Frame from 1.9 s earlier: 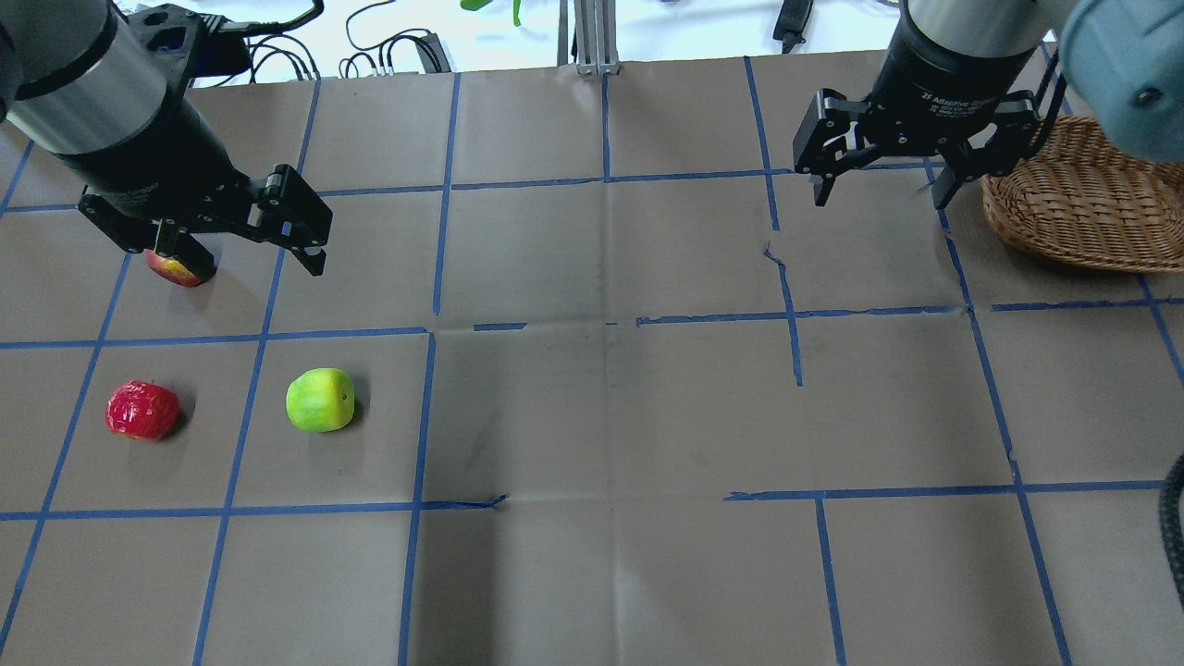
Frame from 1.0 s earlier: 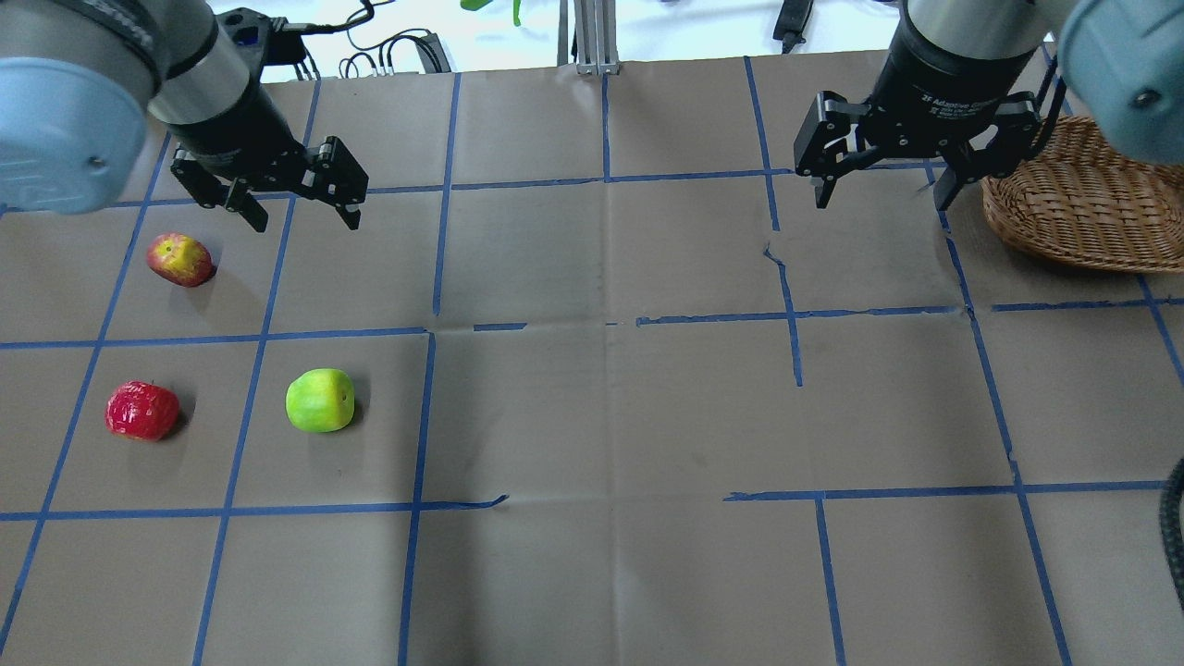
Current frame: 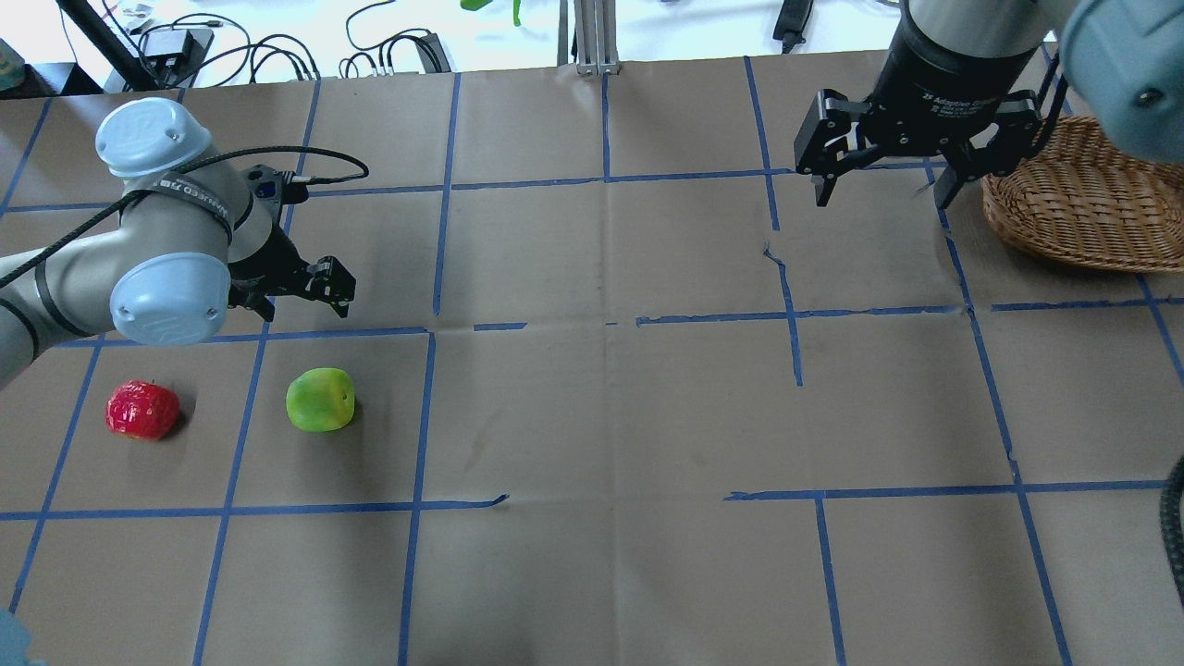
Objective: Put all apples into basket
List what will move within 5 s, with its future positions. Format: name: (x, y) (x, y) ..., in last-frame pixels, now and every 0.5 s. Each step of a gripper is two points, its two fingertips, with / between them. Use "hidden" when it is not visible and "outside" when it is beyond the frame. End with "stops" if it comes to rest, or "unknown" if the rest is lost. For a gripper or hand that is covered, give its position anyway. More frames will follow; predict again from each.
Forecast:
green apple: (320, 400) (320, 400) (320, 400) (319, 401) (319, 402) (328, 394) (396, 329) (494, 285) (596, 276) (610, 290) (612, 292)
robot's left gripper: (278, 314)/(345, 310) (261, 348)/(329, 341) (266, 369)/(334, 361) (276, 384)/(341, 376) (287, 397)/(349, 389) (297, 403)/(347, 396) (330, 334)/(380, 329) (491, 270)/(542, 275) (579, 272)/(627, 279) (584, 287)/(633, 294) (565, 246)/(632, 252)

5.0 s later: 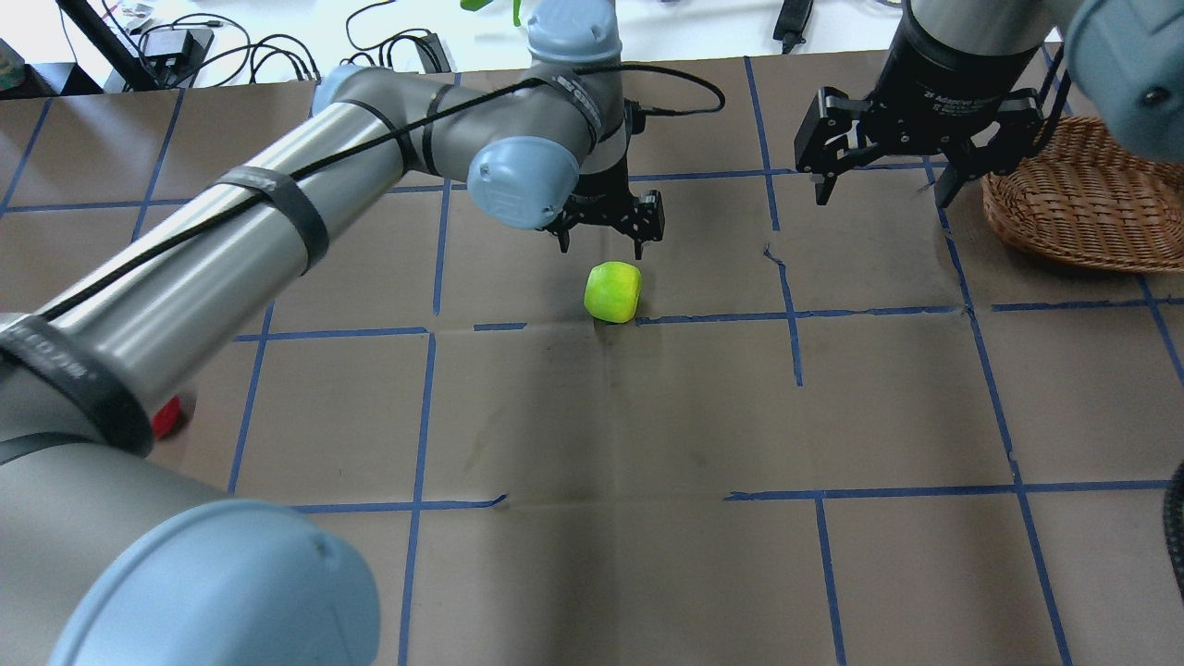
green apple: (612, 292) (612, 292) (612, 292) (612, 292) (612, 292) (612, 292) (612, 292) (645, 261) (768, 205) (984, 172) (1117, 175)
dark red apple: (142, 411) (142, 411) (142, 411) (142, 411) (142, 411) (142, 411) (142, 411) (131, 409) (150, 381) (342, 319) (539, 287)
robot's left gripper: (565, 246)/(632, 252) (378, 176)/(458, 173) (150, 189)/(228, 198) (46, 283)/(112, 296) (54, 344)/(119, 358) (96, 374)/(154, 386) (115, 397)/(171, 409) (108, 403)/(159, 413) (130, 373)/(186, 382) (311, 311)/(372, 316) (524, 279)/(582, 281)
robot's right gripper: (824, 196)/(934, 199) (825, 198)/(934, 201) (817, 200)/(926, 203) (737, 210)/(834, 218) (623, 243)/(702, 252) (589, 271)/(657, 280) (586, 285)/(649, 294) (599, 276)/(647, 283) (741, 203)/(793, 208) (957, 171)/(1011, 172) (1115, 181)/(1166, 175)

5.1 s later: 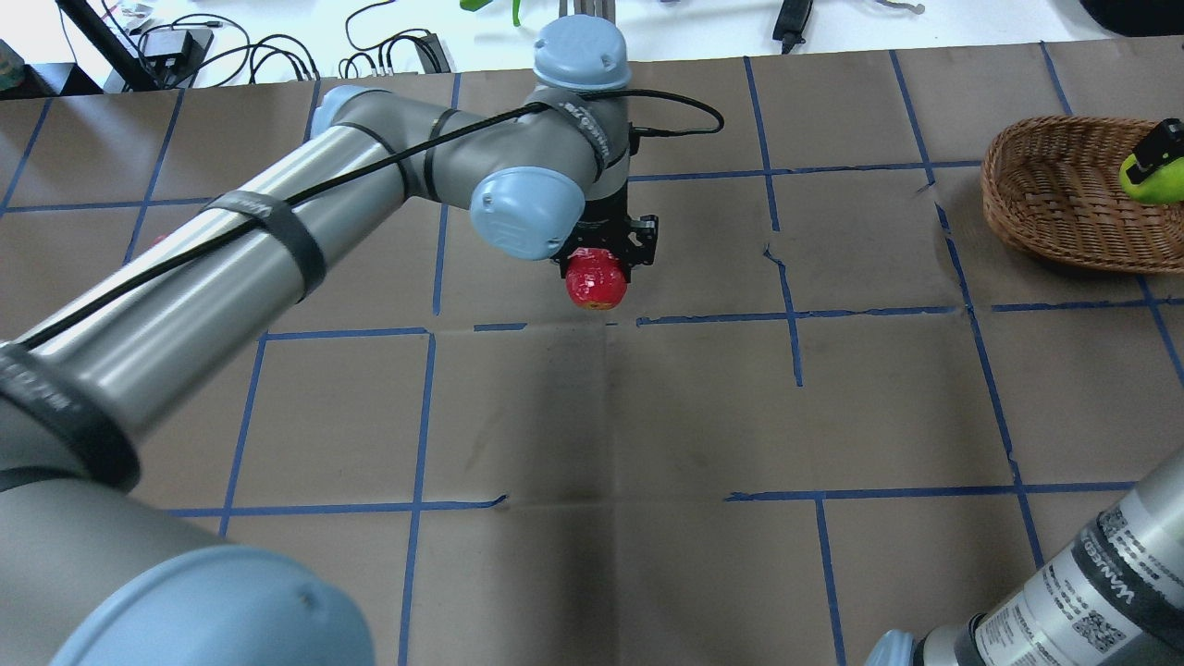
green apple: (1154, 176) (1178, 195) (1173, 202) (1175, 200) (1173, 198) (1173, 198) (1173, 198) (1173, 198) (1173, 198) hidden hidden
dark red apple: (596, 278) (621, 282) (616, 298) (616, 298) (616, 298) (616, 298) (616, 298) (617, 299) (621, 301) (676, 269) (752, 222)
robot's left gripper: (563, 273)/(619, 276) (596, 275)/(649, 279) (590, 294)/(642, 296) (563, 261)/(631, 261) (332, 178)/(405, 181) (125, 176)/(190, 188) (108, 189)/(161, 204) (145, 196)/(194, 207) (152, 220)/(199, 231) (163, 253)/(208, 261) (155, 265)/(195, 272)
robot's right gripper: (1137, 177)/outside (1166, 196)/outside (1167, 200)/outside (1169, 188)/outside (1057, 168)/(1120, 161) (848, 178)/(925, 177) (648, 212)/(720, 213) (594, 269)/(661, 269) (595, 296)/(660, 294) (599, 296)/(654, 295) (648, 239)/(703, 240)

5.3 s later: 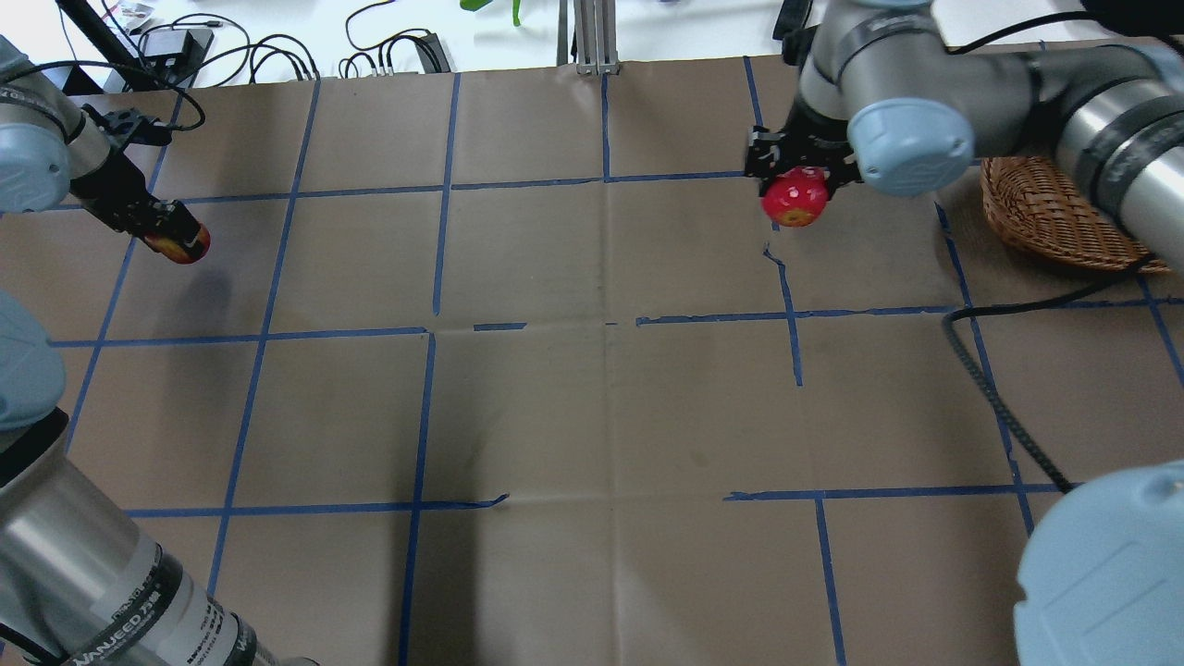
dark red apple: (796, 196) (1027, 166) (1111, 181) (1122, 198) (1117, 206) (1117, 208) (1117, 210) (1117, 211) (1117, 211) (1117, 211) hidden
red-yellow apple: (176, 237) (299, 194) (489, 236) (580, 275) (602, 288) (603, 288) (605, 287) (605, 287) (605, 287) (605, 287) (637, 255)
robot's left gripper: (165, 248)/(199, 253) (275, 199)/(317, 206) (484, 241)/(530, 248) (578, 288)/(620, 295) (572, 286)/(634, 296) (518, 239)/(590, 245) (375, 224)/(468, 223) (232, 247)/(342, 240) (227, 265)/(335, 258) (253, 242)/(353, 234) (251, 232)/(349, 223)
robot's right gripper: (765, 192)/(823, 196) (1006, 163)/(1067, 156) (1107, 181)/(1161, 170) (1098, 203)/(1147, 192) (1102, 205)/(1157, 192) (1120, 191)/outside (963, 168)/(1034, 159) (717, 186)/(790, 191) (598, 226)/(665, 238) (580, 278)/(642, 290) (588, 286)/(632, 295)

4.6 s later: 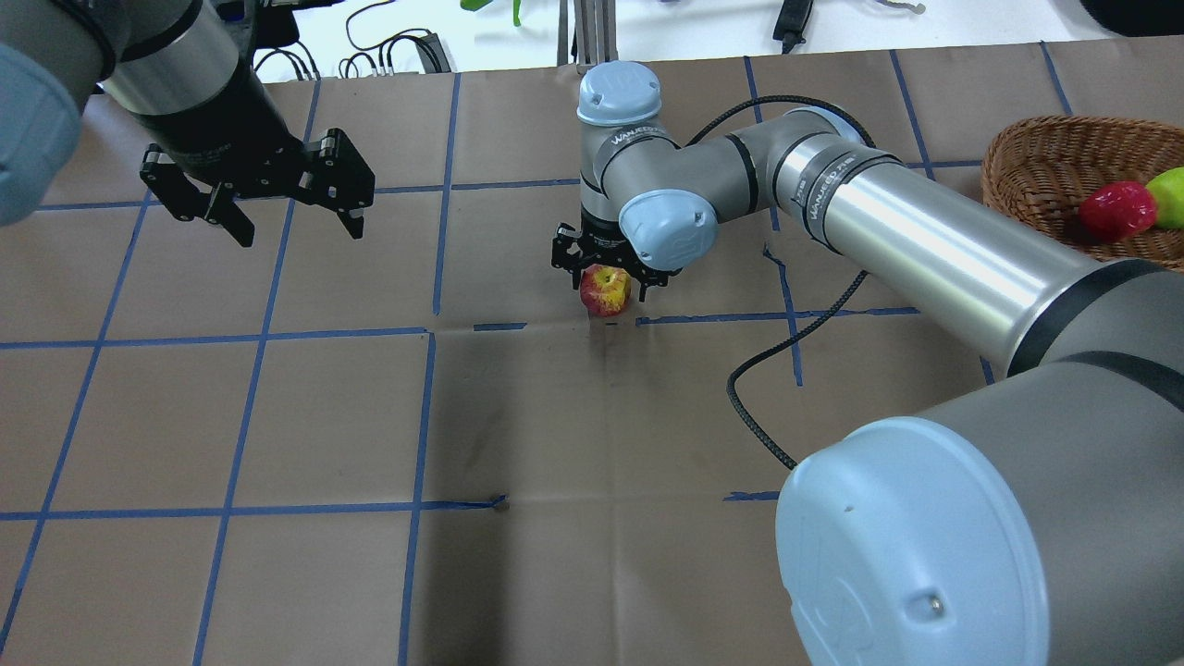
red-yellow apple: (605, 287) (643, 250) (726, 213) (921, 175) (1018, 174) (1041, 200) (1051, 213) stops
robot's right gripper: (580, 283)/(642, 295) (590, 281)/(633, 290) (705, 203)/(751, 214) (911, 166)/(958, 169) (1030, 179)/(1072, 173) (1035, 209)/(1074, 202) (1047, 209)/(1102, 198) (1017, 174)/(1092, 166) (934, 146)/(1039, 152) (824, 172)/(932, 184) (801, 190)/(907, 188)

